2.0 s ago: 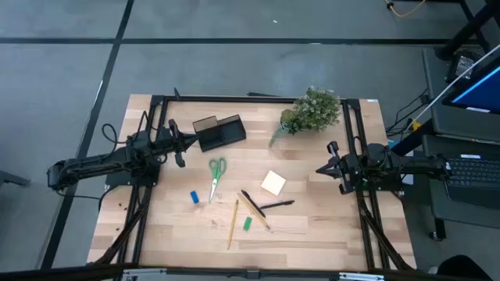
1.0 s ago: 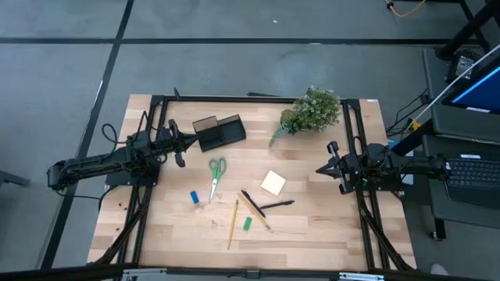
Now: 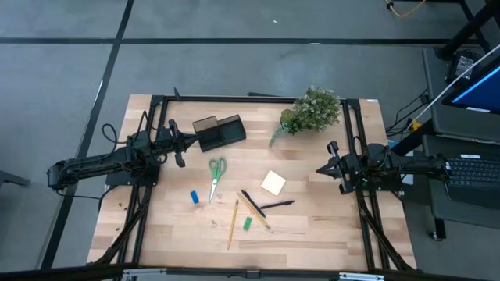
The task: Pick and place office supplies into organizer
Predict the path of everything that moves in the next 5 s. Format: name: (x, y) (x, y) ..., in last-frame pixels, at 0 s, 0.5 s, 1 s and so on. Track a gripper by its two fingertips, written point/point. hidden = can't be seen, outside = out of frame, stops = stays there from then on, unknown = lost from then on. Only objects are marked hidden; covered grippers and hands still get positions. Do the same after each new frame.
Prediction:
robot's right gripper: (316, 172)/(316, 171) (316, 172)/(316, 171) (316, 172)/(316, 171) (316, 172)/(316, 171) (316, 172)/(316, 171) (316, 172)/(316, 171) (316, 172)/(316, 171) (315, 162)/(315, 162) (307, 159)/(307, 159) (301, 154)/(301, 154) (298, 149)/(298, 149)

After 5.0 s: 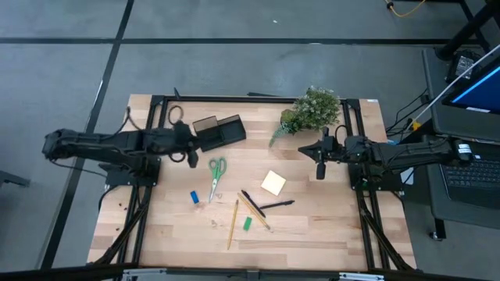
robot's left gripper: (209, 141)/(209, 141) (218, 153)/(218, 153) (218, 164)/(218, 164) (218, 159)/(219, 160) (215, 159)/(221, 162) (214, 165)/(221, 168) (217, 168)/(224, 169) (216, 164)/(224, 165) (215, 165)/(222, 166) stops

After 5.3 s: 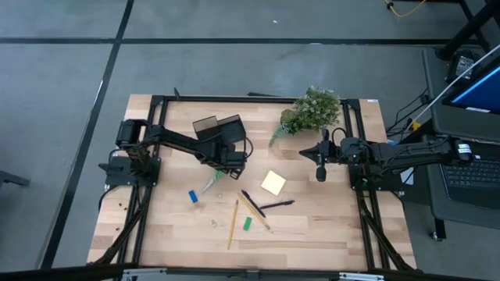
green-handled scissors: (218, 174) (227, 158) (228, 140) (209, 126) (199, 118) (197, 112) (201, 112) (205, 113) (208, 116) (211, 119) (214, 121)
robot's left gripper: (225, 163)/(228, 165) (239, 141)/(242, 144) (231, 120)/(235, 122) (207, 114)/(211, 115) (198, 105)/(202, 105) (193, 97)/(197, 98) (199, 100)/(203, 100) (202, 102)/(206, 102) (209, 109)/(212, 110) (209, 112)/(214, 113) (210, 112)/(216, 112)

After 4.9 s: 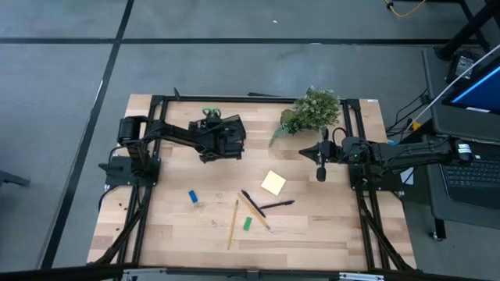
robot's left gripper: (210, 112)/(216, 112) (209, 113)/(218, 115) (209, 109)/(218, 111) (208, 111)/(218, 114) (217, 140)/(223, 146) (222, 157)/(223, 160) (208, 166)/(208, 166) (209, 179)/(209, 179) (197, 197)/(197, 197) (193, 199)/(193, 199) (189, 191)/(193, 190)
robot's right gripper: (299, 152)/(299, 152) (299, 153)/(299, 152) (299, 154)/(299, 153) (299, 154)/(299, 154) (298, 160)/(298, 159) (299, 167)/(298, 166) stops

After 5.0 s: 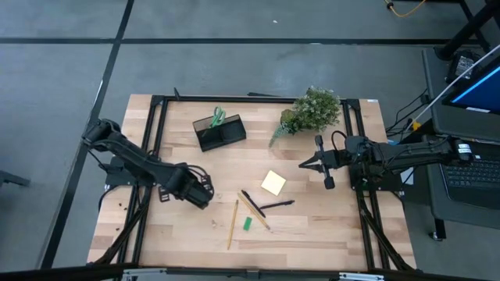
robot's left gripper: (189, 191)/(193, 190) (191, 199)/(199, 197) (192, 199)/(199, 197) (189, 196)/(197, 193) (191, 196)/(198, 193) (191, 197)/(198, 194) (190, 198)/(197, 195) (190, 201)/(192, 200) (191, 199)/(191, 198) (199, 186)/(200, 186) (205, 163)/(206, 163)

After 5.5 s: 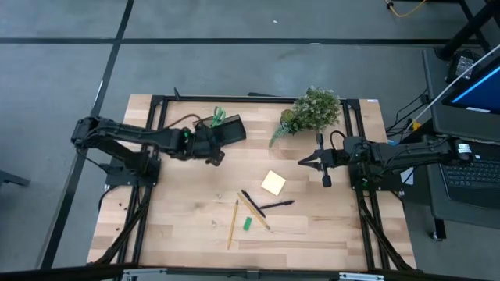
robot's left gripper: (211, 143)/(212, 143) (207, 138)/(207, 138) (206, 140)/(206, 140) (211, 140)/(211, 140) (210, 142)/(211, 143) (209, 141)/(211, 143) (217, 136)/(219, 138) (221, 138)/(221, 139) (222, 159)/(222, 159) (218, 170)/(218, 170) (217, 173)/(217, 173)
robot's right gripper: (298, 164)/(298, 163) (298, 164)/(298, 163) (298, 164)/(298, 163) (298, 164)/(298, 163) (298, 164)/(298, 164) (298, 164)/(298, 164) (298, 164)/(298, 164) (298, 164)/(298, 163) (298, 172)/(298, 172) (292, 180)/(291, 177) (287, 197)/(285, 181)

